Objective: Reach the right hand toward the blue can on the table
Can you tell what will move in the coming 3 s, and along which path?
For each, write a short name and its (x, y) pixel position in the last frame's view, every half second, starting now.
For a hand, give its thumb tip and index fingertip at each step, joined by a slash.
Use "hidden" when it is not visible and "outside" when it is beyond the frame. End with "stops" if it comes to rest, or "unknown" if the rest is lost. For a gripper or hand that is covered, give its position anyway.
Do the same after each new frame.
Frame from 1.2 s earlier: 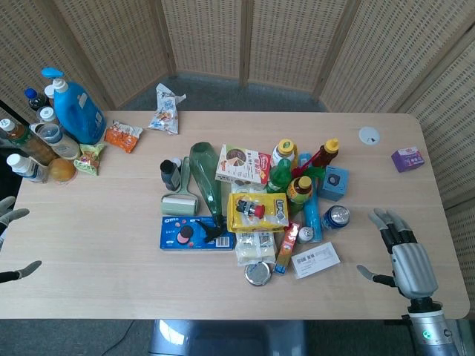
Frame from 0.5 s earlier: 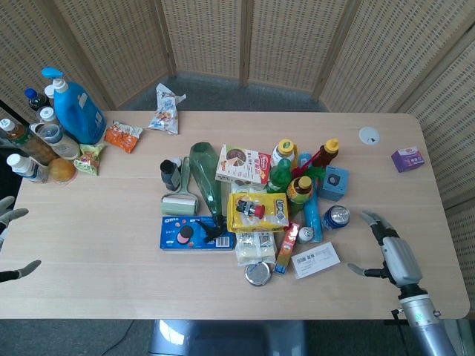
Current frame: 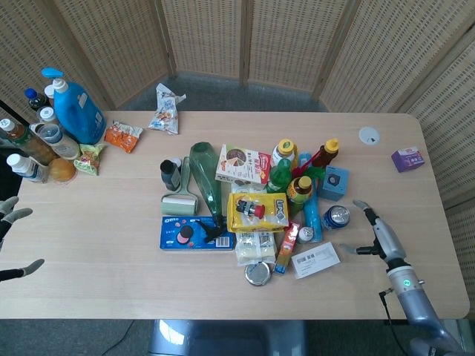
blue can: (335, 218) (335, 218) (335, 218) (335, 218) (336, 219) (343, 218) (351, 213)
right robot hand: (341, 245)/(353, 201) (335, 235)/(350, 196) (329, 234)/(342, 195) (322, 233)/(335, 193) (323, 230)/(336, 195) (330, 229)/(339, 200) (338, 226)/(347, 194)

